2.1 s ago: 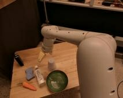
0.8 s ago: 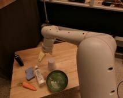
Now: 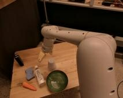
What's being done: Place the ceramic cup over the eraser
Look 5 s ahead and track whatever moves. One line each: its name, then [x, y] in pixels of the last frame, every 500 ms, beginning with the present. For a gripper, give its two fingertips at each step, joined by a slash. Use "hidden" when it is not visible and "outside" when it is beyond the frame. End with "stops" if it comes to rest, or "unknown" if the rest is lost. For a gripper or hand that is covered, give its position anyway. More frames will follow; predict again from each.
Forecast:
robot's right gripper: [40, 61]/[49, 55] [44, 61]/[54, 55] [48, 63]/[59, 55] [46, 61]/[58, 55] [44, 62]/[55, 56] [43, 64]/[54, 58] [42, 65]/[53, 60] [44, 65]/[55, 60] [44, 65]/[55, 60] [45, 66]/[53, 61] [46, 65]/[52, 63]

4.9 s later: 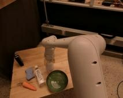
white cup: [50, 66] [49, 64] [49, 60] [48, 47] [40, 39] [32, 40] [23, 45] [19, 48] [20, 49] [19, 49] [13, 50]
robot's right gripper: [46, 65]/[52, 63] [46, 64]/[50, 62] [49, 58]/[51, 57] [48, 46]/[51, 44] [39, 37]/[41, 35] [31, 38]/[33, 36] [23, 43]/[25, 40] [18, 45]/[20, 43] [19, 47]/[21, 44] [18, 46]/[20, 44] [13, 47]/[14, 45]

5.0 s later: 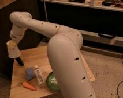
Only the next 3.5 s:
white cup: [13, 50] [14, 50] [15, 51] [15, 51] [16, 52] [16, 52] [18, 55] [21, 60]
robot's right gripper: [13, 47]/[14, 45] [7, 50]/[8, 48] [11, 49]/[13, 47] [14, 48]/[15, 46] [14, 49]/[16, 47] [11, 52]/[18, 45] [10, 53]/[18, 45] [11, 53]/[19, 45]

